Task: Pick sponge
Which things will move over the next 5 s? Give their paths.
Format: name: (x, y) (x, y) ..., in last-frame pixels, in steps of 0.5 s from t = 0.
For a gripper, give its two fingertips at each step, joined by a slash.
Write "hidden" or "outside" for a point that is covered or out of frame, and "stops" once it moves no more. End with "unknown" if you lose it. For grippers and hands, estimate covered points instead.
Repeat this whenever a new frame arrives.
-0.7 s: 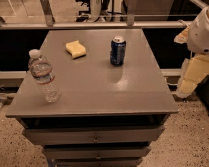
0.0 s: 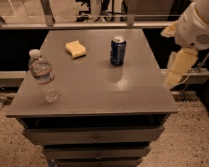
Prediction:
yellow sponge: (76, 50) (76, 50) (76, 50) (76, 50) (76, 50) (76, 50) (76, 50) (76, 50) (76, 50) (76, 47) (75, 38)
robot gripper: (167, 87)/(162, 34) (149, 80)/(148, 29) (131, 73)/(133, 25) (112, 66)/(118, 22) (88, 57)/(101, 22) (72, 57)/(86, 26) (66, 59)/(80, 32) (67, 62)/(80, 36) (70, 60)/(80, 40) (73, 54)/(79, 40) (74, 43)/(79, 31)

